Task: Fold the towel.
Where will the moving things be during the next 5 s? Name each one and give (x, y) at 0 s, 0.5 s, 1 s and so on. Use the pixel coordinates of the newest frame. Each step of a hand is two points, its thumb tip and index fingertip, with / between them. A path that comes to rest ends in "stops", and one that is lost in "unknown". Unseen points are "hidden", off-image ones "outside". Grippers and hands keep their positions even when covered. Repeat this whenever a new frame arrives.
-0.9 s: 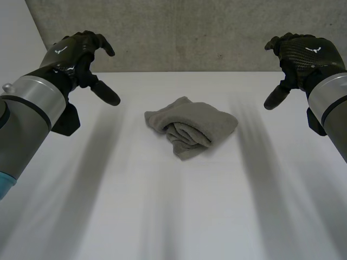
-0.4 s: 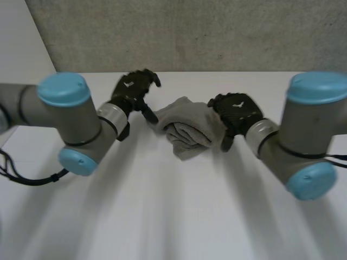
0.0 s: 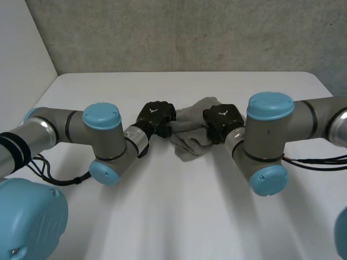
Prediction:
gray towel: (198, 126) (172, 173) (177, 180) (182, 188) (163, 194) (145, 136) (154, 158) (163, 180) (163, 180) (163, 180) (158, 133)
left robot hand: (169, 133)/(174, 120) (139, 151)/(141, 138) (145, 171)/(151, 148) (152, 192)/(160, 158) (124, 193)/(131, 176) (124, 124)/(127, 106) (118, 151)/(117, 122) (112, 178)/(108, 139) (150, 165)/(160, 129) (150, 172)/(155, 152) (136, 99)/(141, 84)
right robot hand: (214, 141)/(207, 123) (214, 199)/(194, 173) (222, 200)/(201, 165) (229, 201)/(209, 157) (221, 183)/(210, 170) (220, 161)/(212, 150) (230, 164)/(220, 136) (241, 167)/(228, 123) (227, 199)/(209, 161) (226, 197)/(211, 165) (222, 112)/(211, 89)

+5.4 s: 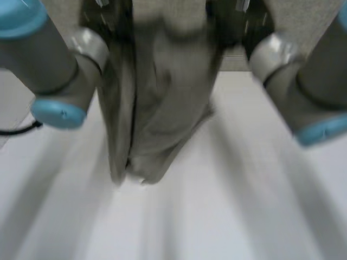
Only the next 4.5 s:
gray towel: (155, 95) (163, 115) (171, 136) (179, 156) stops
left robot hand: (125, 40)/(130, 30) (117, 83)/(125, 64) (110, 127)/(120, 99) (102, 171)/(115, 133) (92, 172)/(102, 151) (88, 172)/(96, 157) stops
right robot hand: (220, 43)/(211, 28) (229, 98)/(214, 71) (238, 153)/(218, 114) (248, 208)/(221, 157) (270, 191)/(254, 156) (276, 180)/(266, 154) (272, 173)/(263, 152) (269, 173)/(259, 152) (268, 168)/(258, 148) (267, 164)/(258, 145)

